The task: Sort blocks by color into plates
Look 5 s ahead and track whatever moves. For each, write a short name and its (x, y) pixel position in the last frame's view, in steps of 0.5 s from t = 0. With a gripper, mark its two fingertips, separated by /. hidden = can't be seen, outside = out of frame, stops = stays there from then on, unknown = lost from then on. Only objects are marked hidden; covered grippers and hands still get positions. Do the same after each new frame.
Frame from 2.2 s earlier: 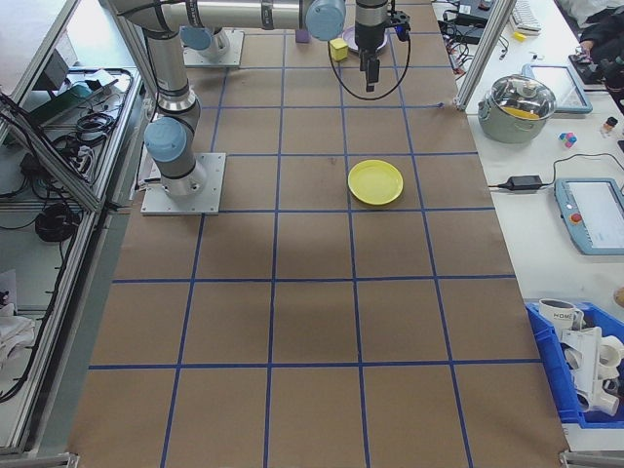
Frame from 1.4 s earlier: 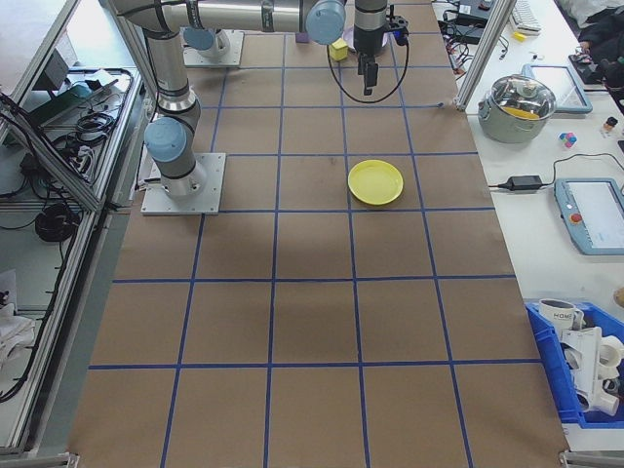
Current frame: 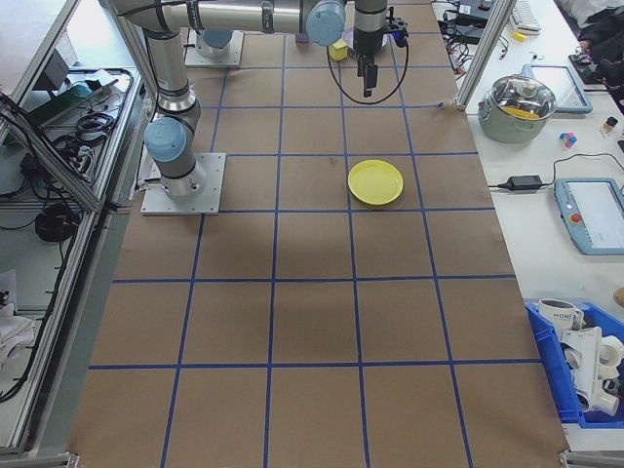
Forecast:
purple block: (302, 34) (302, 34) (302, 34) (302, 34) (302, 34) (301, 34) hidden (355, 34) stops
robot's left gripper: outside/(311, 4) (307, 7)/(305, 16) (307, 21)/(304, 31) (302, 28)/(301, 33) (302, 32)/(302, 32) (303, 28)/(303, 28) (330, 14)/(330, 14) (351, 22)/(351, 22) (360, 20)/(359, 31) stops

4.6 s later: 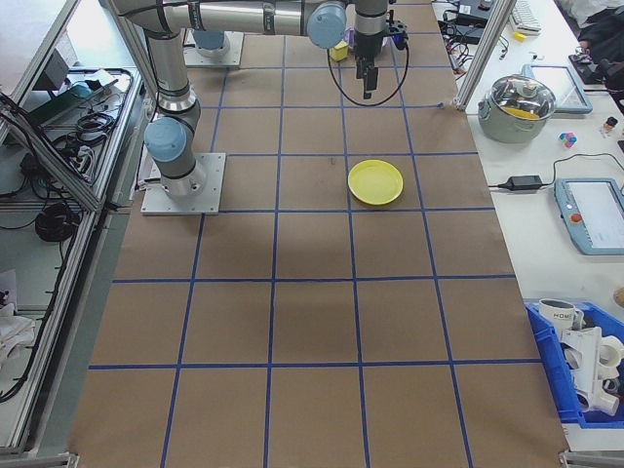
yellow block: (338, 49) (338, 49) (338, 49) (338, 49) (338, 49) (338, 49) (340, 49) (341, 49) (343, 50) (335, 59) (326, 72)
robot's left gripper: (361, 19)/(362, 31) (356, 18)/(362, 30) (340, 24)/(348, 35) (339, 34)/(347, 44) (338, 37)/(346, 47) (337, 38)/(344, 49) (336, 40)/(343, 51) (340, 51)/(341, 53) (345, 55)/(345, 55) (345, 54)/(345, 54) (331, 72)/(331, 72)
robot's right gripper: (361, 79)/(367, 98) (358, 79)/(364, 98) (354, 80)/(360, 99) (351, 76)/(357, 95) (348, 75)/(354, 94) stops

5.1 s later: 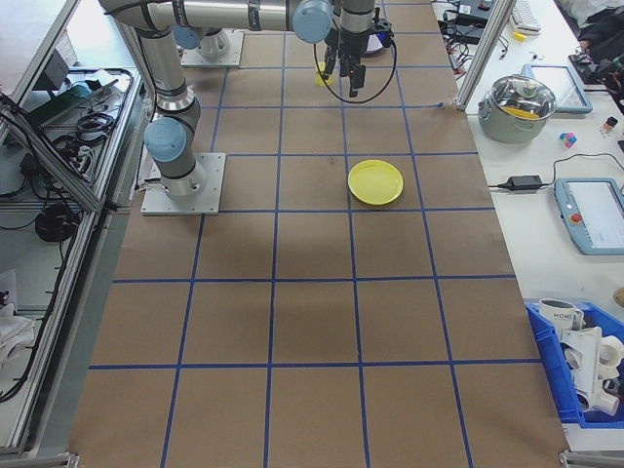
yellow block: (324, 74) (312, 100) (312, 114) (312, 114) (312, 114) (312, 114) (312, 114) (312, 114) (312, 114) (312, 114) (325, 111)
robot's left gripper: (328, 77)/(328, 77) (314, 101)/(314, 101) (316, 105)/(312, 118) (323, 94)/(319, 106) (338, 45)/(336, 58) (333, 2)/(331, 17) outside outside outside stops
robot's right gripper: (344, 77)/(353, 96) (345, 77)/(354, 96) (346, 77)/(354, 96) (346, 80)/(355, 98) (348, 83)/(352, 102) (334, 80)/(337, 100) (327, 84)/(327, 103) (322, 95)/(321, 112) (318, 100)/(317, 116) (314, 111)/(314, 118) (314, 114)/(314, 114)

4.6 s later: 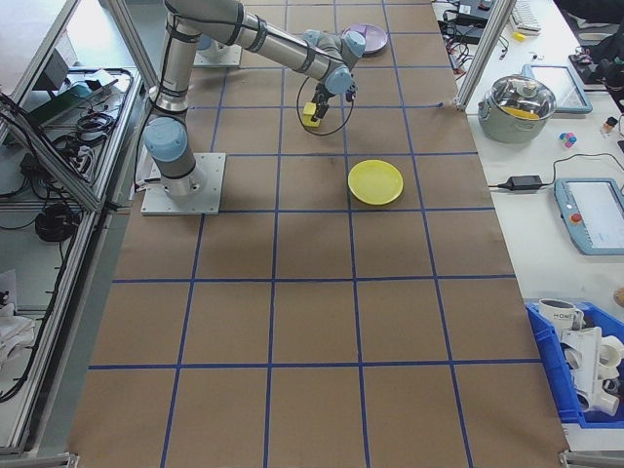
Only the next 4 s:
yellow block: (312, 114) (328, 110) (343, 105) (357, 117) (368, 142) (379, 168) (384, 181) stops
robot's right gripper: (313, 113)/(313, 117) (315, 114)/(315, 114) (336, 104)/(336, 104) (370, 115)/(370, 115) (384, 153)/(384, 153) (375, 156)/(386, 176) (375, 160)/(386, 179) (371, 129)/(382, 148) (350, 86)/(355, 106)

